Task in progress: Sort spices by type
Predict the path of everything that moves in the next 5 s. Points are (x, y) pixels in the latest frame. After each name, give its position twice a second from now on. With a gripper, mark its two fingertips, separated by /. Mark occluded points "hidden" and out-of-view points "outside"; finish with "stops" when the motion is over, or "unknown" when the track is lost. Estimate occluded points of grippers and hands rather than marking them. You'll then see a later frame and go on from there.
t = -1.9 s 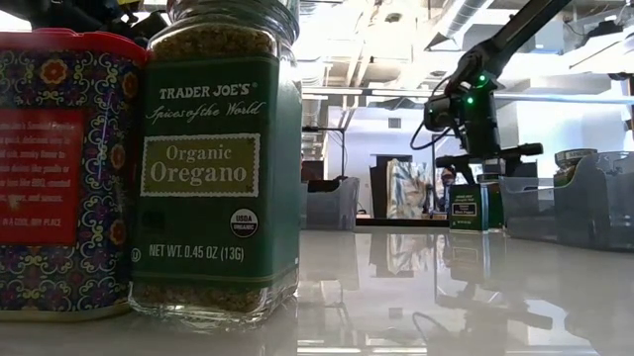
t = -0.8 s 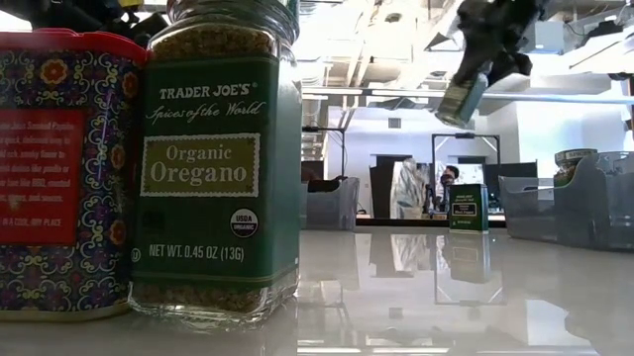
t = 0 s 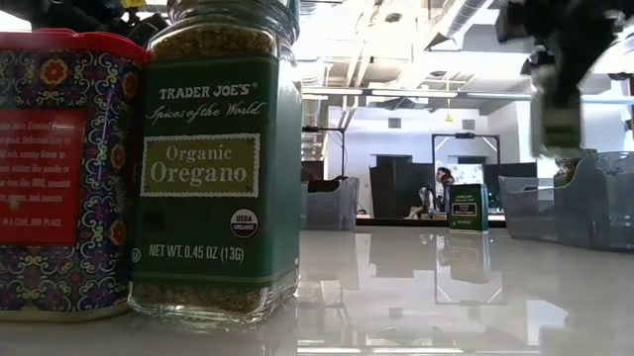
green-label glass spice jar: (556, 112) (547, 151) (542, 177) (538, 190) stops
robot's right gripper: (554, 102)/(541, 111) (551, 149)/(535, 154) (539, 168)/(526, 171) (541, 185)/(526, 187) (535, 187)/(523, 188) (535, 187)/(523, 188) (535, 186)/(523, 188) (536, 186)/(522, 188) (526, 150)/(517, 157) (499, 96)/(517, 115) (499, 89)/(535, 109)

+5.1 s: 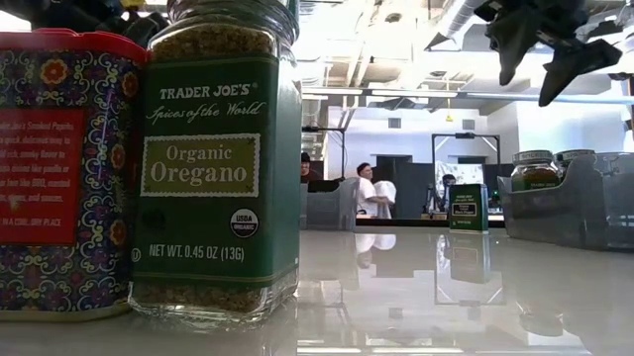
robot's left gripper: (199, 94)/(201, 82) (200, 82)/(200, 70) (198, 75)/(196, 59) (197, 76)/(197, 58) (197, 77)/(196, 60) (197, 76)/(195, 60) stops
robot's right gripper: (502, 86)/(541, 107) (551, 64)/(584, 91) outside outside outside outside outside outside outside outside outside/(611, 81)

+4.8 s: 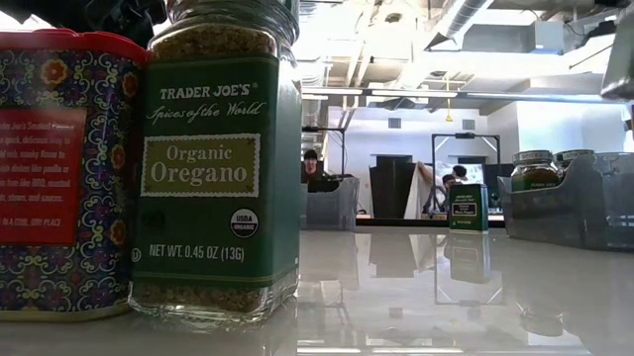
green-label glass spice jar: (624, 61) (628, 135) (625, 162) (620, 176) (615, 190) stops
robot's right gripper: outside outside/(623, 139) outside/(628, 175) (629, 175)/(600, 178) outside/(611, 190) outside/(605, 191) (631, 180)/(595, 185) (607, 129)/(577, 143) outside/(622, 118) outside outside

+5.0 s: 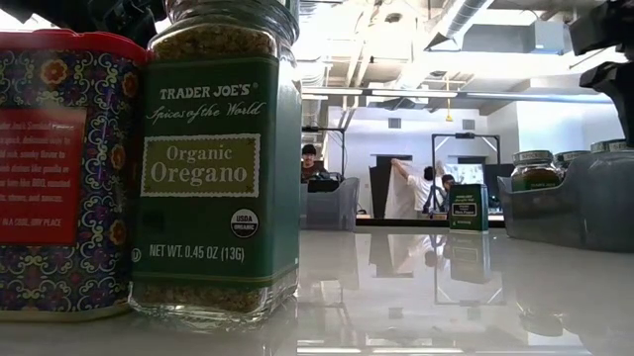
green black pepper tin: (469, 208) (469, 208) (469, 208) (469, 208) (469, 208) (469, 208) (469, 208) (429, 168) (363, 102) (336, 157) (328, 196)
robot's left gripper: (197, 76)/(196, 60) (198, 75)/(196, 59) (199, 74)/(197, 62) (190, 64)/(189, 58) (171, 71)/(169, 66) (165, 77)/(163, 71) stops
robot's right gripper: outside (563, 75)/(550, 96) (413, 61)/(436, 84) (386, 81)/(411, 101) (394, 123)/(420, 128) (451, 166)/(471, 164) (460, 196)/(477, 193) (458, 184)/(464, 183) (367, 89)/(372, 93) (338, 135)/(340, 138) (328, 190)/(331, 190)

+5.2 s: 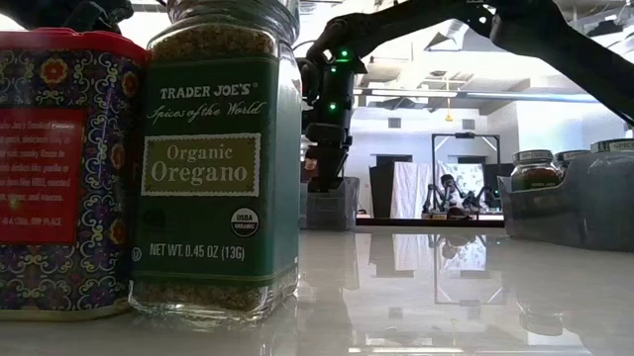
patterned paprika tin with red lid: (61, 175) (61, 175) (61, 175) (61, 175) (61, 175) (61, 175) (61, 175) (61, 175) (61, 175) (64, 175) (95, 179)
glass jar of organic oregano: (219, 158) (219, 158) (219, 158) (219, 158) (219, 158) (219, 158) (219, 158) (219, 158) (219, 158) (222, 158) (241, 159)
robot's left gripper: (165, 79)/(163, 71) (165, 79)/(163, 71) (165, 79)/(164, 70) (165, 79)/(166, 67) (164, 83)/(170, 62) (190, 108)/(206, 79) (254, 69)/(270, 29) (246, 56)/(277, 7) (202, 91)/(209, 34) (173, 104)/(143, 29) (180, 120)/(151, 65)
robot's right gripper: (324, 190)/(327, 189) (319, 163)/(323, 164) (332, 106)/(341, 113) (357, 108)/(375, 120) (394, 84)/(414, 99) (451, 62)/(462, 80) (570, 26)/(556, 54) (613, 2)/(587, 36) (606, 2)/(581, 35) stops

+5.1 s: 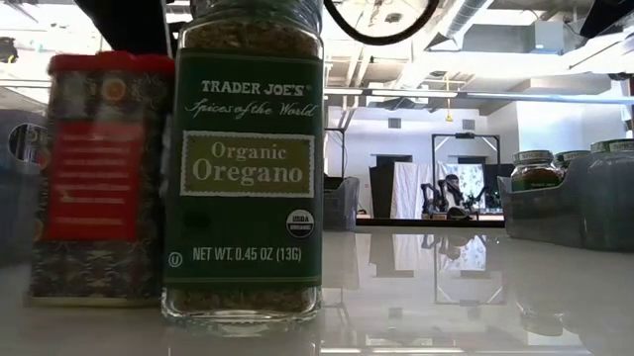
patterned paprika tin with red lid: (105, 180) (189, 185) hidden hidden hidden hidden hidden hidden hidden (210, 42) hidden
robot's left gripper: (191, 120)/(167, 73) (216, 128)/(203, 114) (227, 96)/(245, 82) (208, 95)/(275, 60) (192, 127)/(268, 102) (190, 155)/(269, 134) (197, 160)/(264, 143) (212, 160)/(261, 146) (233, 90)/(265, 62) outside outside
robot's right gripper: (608, 2)/(582, 35) (609, 2)/(582, 35) (609, 2)/(582, 35) (608, 6)/(582, 36) (608, 5)/(581, 36) (608, 5)/(581, 36) (608, 6)/(581, 36) (603, 8)/(578, 38) (603, 7)/(578, 37) (540, 25)/(536, 50) (478, 18)/(487, 47)

